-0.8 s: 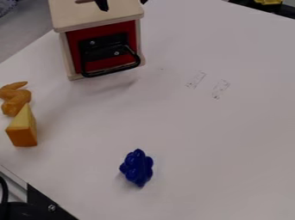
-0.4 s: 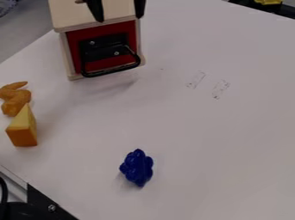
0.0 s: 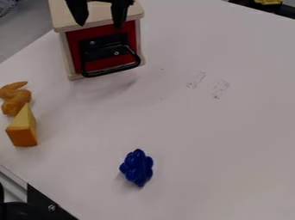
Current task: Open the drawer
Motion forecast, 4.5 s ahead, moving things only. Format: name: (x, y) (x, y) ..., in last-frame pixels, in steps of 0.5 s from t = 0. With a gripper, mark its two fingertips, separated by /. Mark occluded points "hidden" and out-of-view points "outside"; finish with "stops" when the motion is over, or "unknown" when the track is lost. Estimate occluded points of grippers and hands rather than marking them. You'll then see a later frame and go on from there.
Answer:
red drawer with black handle: (103, 48) (103, 48) (103, 48) (103, 48) (103, 48) (104, 50) (105, 54) (107, 59) (109, 64) (111, 68)
black robot gripper: (82, 25)/(118, 28) (95, 43)/(117, 55) (105, 56)/(116, 74) (109, 67)/(118, 85) (112, 75)/(119, 90) (114, 83)/(117, 90) (117, 91)/(119, 96) (119, 100)/(122, 106) (121, 108)/(123, 113) (126, 114)/(129, 119)

